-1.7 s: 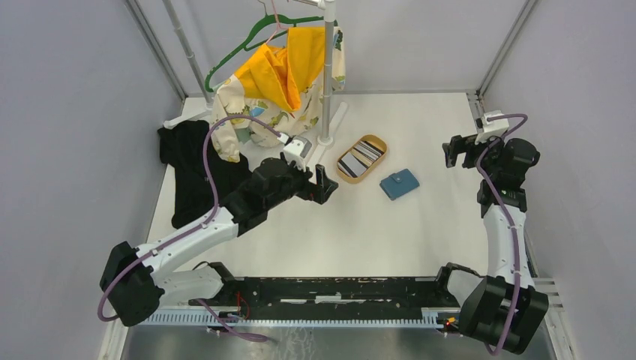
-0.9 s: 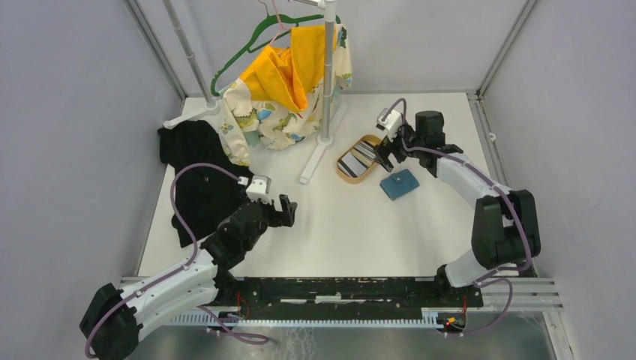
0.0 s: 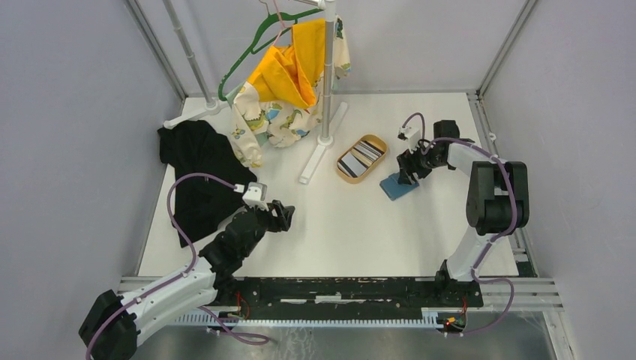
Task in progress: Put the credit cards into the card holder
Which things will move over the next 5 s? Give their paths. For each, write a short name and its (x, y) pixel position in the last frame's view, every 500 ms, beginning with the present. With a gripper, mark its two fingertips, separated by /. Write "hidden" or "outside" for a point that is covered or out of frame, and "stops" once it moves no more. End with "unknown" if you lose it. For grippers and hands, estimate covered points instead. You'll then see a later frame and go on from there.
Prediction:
blue card holder: (399, 184) (381, 222) (376, 234) (374, 239) (376, 239) (380, 241) (382, 242) (382, 242) (381, 241) (381, 240) (377, 235)
robot's left gripper: (274, 204)/(292, 206) (289, 209)/(303, 213) (319, 236)/(327, 238) (347, 241)/(355, 240) (359, 244)/(366, 241) (359, 224)/(360, 224) (346, 226)/(356, 229) (356, 239)/(366, 243) (364, 241)/(370, 243) (365, 240)/(365, 240) (352, 233)/(360, 236)
robot's right gripper: (399, 181)/(410, 171) (389, 209)/(393, 203) (379, 226)/(382, 208) (380, 237)/(376, 215) (386, 235)/(383, 216) (387, 247)/(381, 234) (384, 240)/(380, 231) (383, 243)/(378, 233) (380, 237)/(380, 236) (379, 226)/(379, 226) (377, 215)/(377, 215)

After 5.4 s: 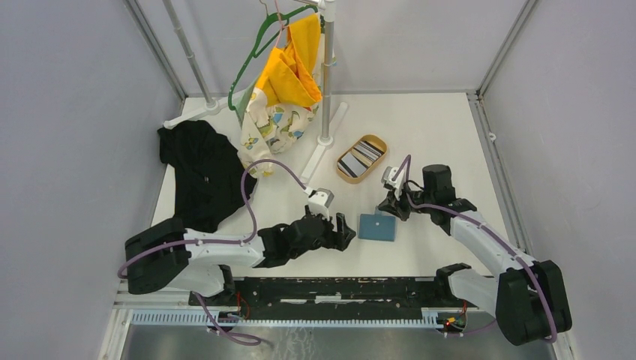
blue card holder: (377, 228) (377, 226) (377, 226) (377, 226) (377, 226) (378, 225) (382, 218) (382, 213) (381, 212) (388, 207) (393, 205)
robot's left gripper: (334, 225)/(354, 232) (331, 225)/(353, 227) (342, 231)/(364, 226) (350, 222)/(368, 224) (360, 216)/(368, 218) (366, 218)/(366, 218) (363, 227)/(364, 228) (352, 228)/(359, 237) (346, 224)/(358, 229) (358, 215)/(368, 218) (390, 202)/(399, 204)
robot's right gripper: (378, 206)/(378, 206) (382, 204)/(382, 204) (382, 204)/(382, 204) (381, 203)/(381, 203) (381, 204)/(381, 204) (384, 202)/(384, 202) (390, 194)/(390, 194) (389, 193)/(389, 193) (393, 190)/(393, 190) (415, 192)/(415, 192) (426, 191)/(439, 183)

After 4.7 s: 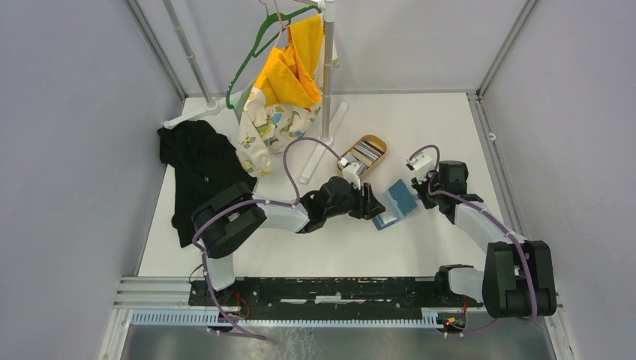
blue card holder: (393, 205) (393, 205) (386, 207) (383, 209) (372, 211) (371, 211) (371, 212) (371, 212) (371, 212) (374, 212) (379, 213)
robot's left gripper: (374, 206)/(384, 209) (398, 202)/(407, 204) (388, 203)/(397, 205) (361, 208)/(370, 211) (354, 215)/(364, 216) (349, 211)/(364, 211) (353, 211)/(366, 211) (351, 212)/(366, 212) (354, 213)/(370, 213) (361, 213)/(377, 214) (363, 213)/(378, 211)
robot's right gripper: (419, 195)/(422, 193) (412, 188)/(426, 174) (411, 198)/(414, 195) (409, 211)/(411, 209) (395, 219)/(397, 214) (378, 203)/(381, 197) (382, 210)/(384, 208) stops

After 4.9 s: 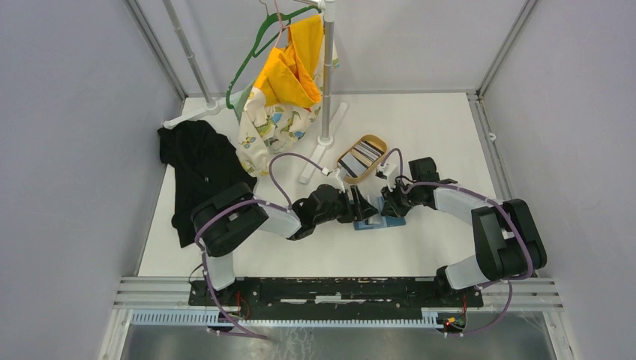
robot's left gripper: (363, 213)/(377, 212) (365, 213)/(378, 210) (367, 211)/(378, 208) (384, 210)/(391, 209) (390, 210)/(397, 208) (394, 209)/(400, 207) (364, 194)/(375, 195) (313, 157)/(338, 158) (322, 165)/(338, 166) (324, 169)/(339, 170) (324, 171)/(339, 173)
robot's right gripper: (381, 213)/(382, 211) (381, 213)/(383, 211) (383, 213)/(384, 211) (378, 216)/(379, 214) (384, 209)/(387, 206) (395, 194)/(398, 190) (388, 204)/(390, 200) (375, 164)/(385, 139) (360, 138)/(369, 126) (358, 148)/(370, 139) (359, 144)/(373, 136)

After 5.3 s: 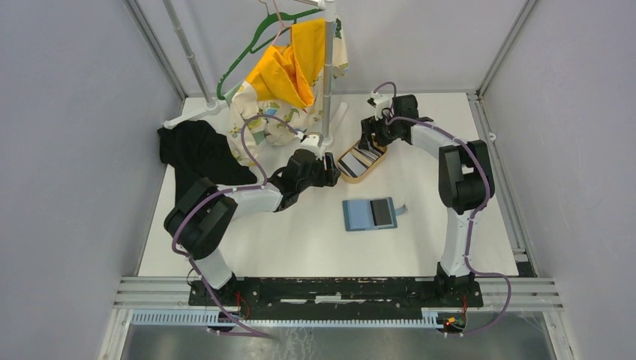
robot's right gripper: (360, 146)/(374, 139) (358, 150)/(373, 144) (357, 157)/(369, 151) (355, 161)/(364, 159) (354, 164)/(363, 163) (352, 165)/(361, 165) (352, 165)/(361, 165) (352, 166)/(362, 166) (354, 162)/(361, 162) (363, 163)/(366, 163) (371, 161)/(371, 161)

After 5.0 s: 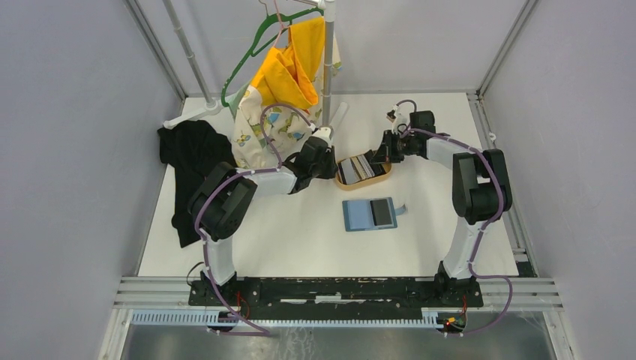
black credit card: (373, 161) (376, 153) (376, 157) (367, 184) (363, 191) (360, 193) (356, 204) (353, 215) (356, 212) (376, 207) (383, 214)
robot's left gripper: (333, 169)/(337, 169) (326, 171)/(335, 173) (322, 165)/(337, 169) (327, 194)/(336, 200) (353, 203)/(359, 210) (365, 202)/(365, 202) (358, 221)/(358, 221) (355, 223)/(355, 223) (353, 217)/(356, 222) (332, 216)/(343, 221) (355, 217)/(360, 218)
robot's right gripper: (372, 161)/(372, 161) (380, 152)/(380, 152) (379, 150)/(379, 150) (370, 188)/(370, 188) (366, 186)/(366, 186) (361, 193)/(361, 190) (361, 202)/(360, 178) (357, 206)/(355, 196) (356, 202)/(356, 202) (385, 197)/(385, 197) (387, 205)/(387, 205)

